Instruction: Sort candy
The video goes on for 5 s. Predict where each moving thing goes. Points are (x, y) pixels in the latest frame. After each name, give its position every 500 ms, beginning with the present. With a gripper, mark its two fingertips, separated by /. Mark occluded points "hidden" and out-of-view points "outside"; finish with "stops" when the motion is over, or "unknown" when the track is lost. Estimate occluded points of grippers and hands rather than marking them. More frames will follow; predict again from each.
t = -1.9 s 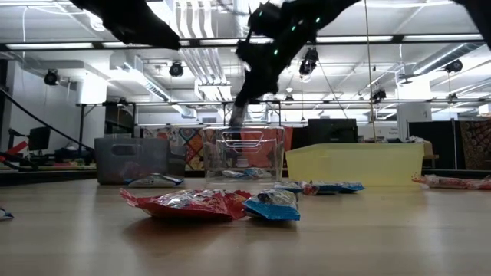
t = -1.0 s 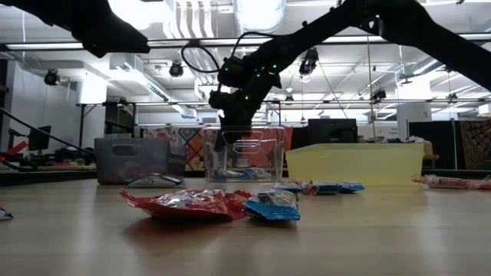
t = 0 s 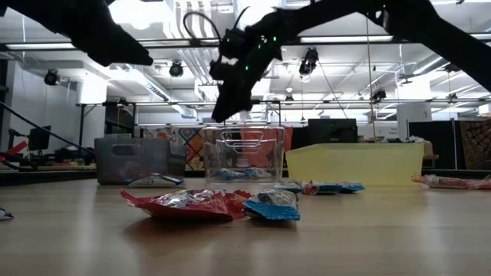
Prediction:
red candy bag: hidden hidden hidden hidden hidden hidden hidden (58, 79) (116, 107) (146, 136) (149, 162)
robot's left gripper: (150, 62)/(147, 57) (148, 92)/(143, 88) (42, 124)/(31, 114) outside outside outside outside (93, 80)/(90, 80) (147, 100)/(146, 101) (156, 136)/(155, 136) (161, 147)/(156, 149)
robot's right gripper: (215, 116)/(218, 120) (228, 64)/(229, 72) (260, 27)/(257, 39) (273, 20)/(269, 34) (273, 18)/(270, 33) (273, 18)/(269, 32) (309, 30)/(304, 44) outside/(346, 1) outside outside outside

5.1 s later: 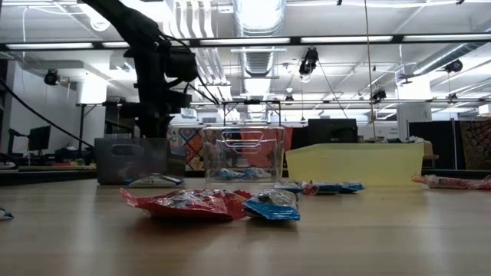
white and blue candy bar: hidden hidden hidden hidden hidden hidden hidden hidden hidden (335, 84) (265, 94)
robot's left gripper: (160, 145)/(154, 147) (179, 95)/(177, 91) (180, 47)/(175, 40) (181, 43)/(177, 37) (188, 34)/(183, 28) (188, 34)/(183, 28) (188, 34)/(183, 28) (188, 34)/(183, 28) (186, 38)/(182, 32) (167, 71)/(161, 66) (147, 106)/(139, 104)
robot's right gripper: outside outside (369, 47)/(368, 59) outside outside outside outside outside outside (311, 82)/(312, 83) (254, 94)/(254, 94)

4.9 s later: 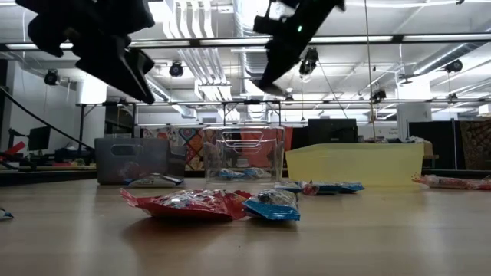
white and blue candy bar: (269, 87) (251, 120) (248, 123) (249, 148) (252, 172) stops
white and blue candy bar: (155, 181) (155, 181) (155, 181) (155, 181) (155, 181) (155, 181) (155, 181) (156, 180) (169, 156) (190, 118) (212, 80)
robot's left gripper: (149, 101)/(142, 99) (145, 108)/(138, 106) (145, 108)/(138, 106) (147, 106)/(140, 104) (150, 114)/(143, 112) (159, 146)/(151, 151) (170, 170)/(165, 179) (168, 182)/(166, 185) (185, 160)/(184, 161) (222, 71)/(221, 70) (234, 52)/(233, 51)
robot's right gripper: (260, 88)/(261, 87) (245, 119)/(246, 118) (244, 122)/(245, 122) (243, 123)/(247, 121) (243, 101)/(248, 102) (267, 68)/(269, 73) (277, 41)/(278, 49) (282, 31)/(280, 41) (287, 51)/(283, 60) (243, 59)/(242, 68) (239, 57)/(238, 65)

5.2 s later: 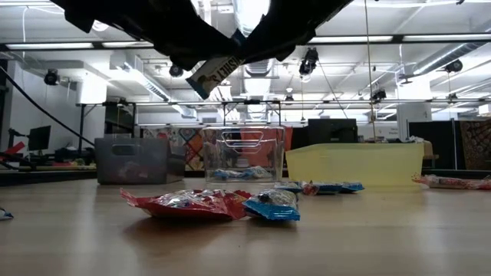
white and blue candy bar: (219, 67) (214, 66) (218, 74) (222, 74) (224, 49) (225, 33) (231, 41) (242, 73) (245, 110) (240, 131) (241, 137)
robot's left gripper: (234, 52)/(233, 50) (234, 53)/(233, 50) (229, 67)/(227, 63) (229, 64)/(229, 64) (220, 25)/(220, 25) (226, 15)/(226, 15) (225, 29)/(223, 20) (187, 58)/(182, 49) (166, 54)/(160, 43) (161, 64)/(155, 54) (161, 64)/(155, 54)
robot's right gripper: (238, 56)/(236, 61) (237, 58)/(236, 58) (239, 60)/(239, 60) (240, 54)/(240, 55) (249, 44)/(248, 60) (222, 30)/(222, 42) (224, 38)/(224, 40) (247, 78)/(248, 78) (247, 119)/(247, 118) (240, 130)/(241, 129) (243, 133)/(244, 132)

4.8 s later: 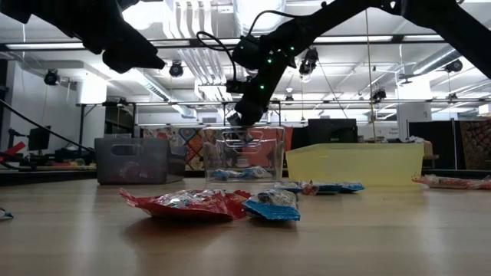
white and blue candy bar: (240, 130) (243, 151) (245, 168) stops
red candy bag: (189, 204) (189, 204) (189, 204) (189, 204) (189, 204) (189, 203) (189, 202) (189, 201) (169, 143) (155, 94) (148, 124)
robot's left gripper: (161, 64)/(155, 55) (162, 67)/(156, 57) (162, 85)/(155, 73) (154, 83)/(134, 62) (162, 127)/(127, 83) (197, 184)/(184, 167) (190, 200)/(176, 191) (179, 203)/(174, 201) (165, 137)/(164, 137) (153, 79)/(153, 79) (140, 122)/(140, 122)
robot's right gripper: (241, 132)/(242, 131) (241, 131)/(245, 128) (244, 82)/(247, 85) (270, 37)/(271, 44) (317, 22)/(315, 33) (347, 40)/(343, 49) (348, 45)/(344, 53) (347, 45)/(343, 53) (344, 45)/(341, 53) (334, 45)/(332, 50) (306, 72)/(309, 71)

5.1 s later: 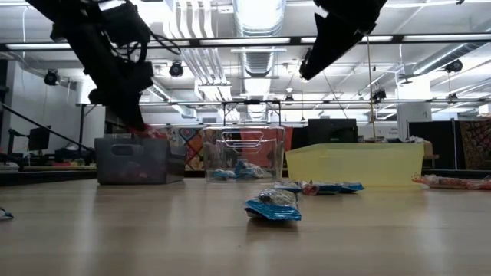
red candy bag: (147, 134) (144, 157) (143, 168) stops
pink wrapped candy roll: hidden hidden hidden hidden hidden hidden hidden hidden hidden (388, 123) (328, 136)
robot's left gripper: (140, 130)/(140, 130) (150, 143)/(150, 143) (149, 139)/(153, 138) (169, 89)/(171, 84) (174, 64)/(174, 57) (174, 64)/(174, 57) (176, 74)/(176, 68) stops
robot's right gripper: (307, 78)/(309, 76) (306, 80)/(311, 80) (308, 80)/(313, 82) (329, 71)/(332, 81) (414, 76)/(417, 89) outside outside outside outside (337, 99)/(337, 99) (319, 135)/(319, 135)

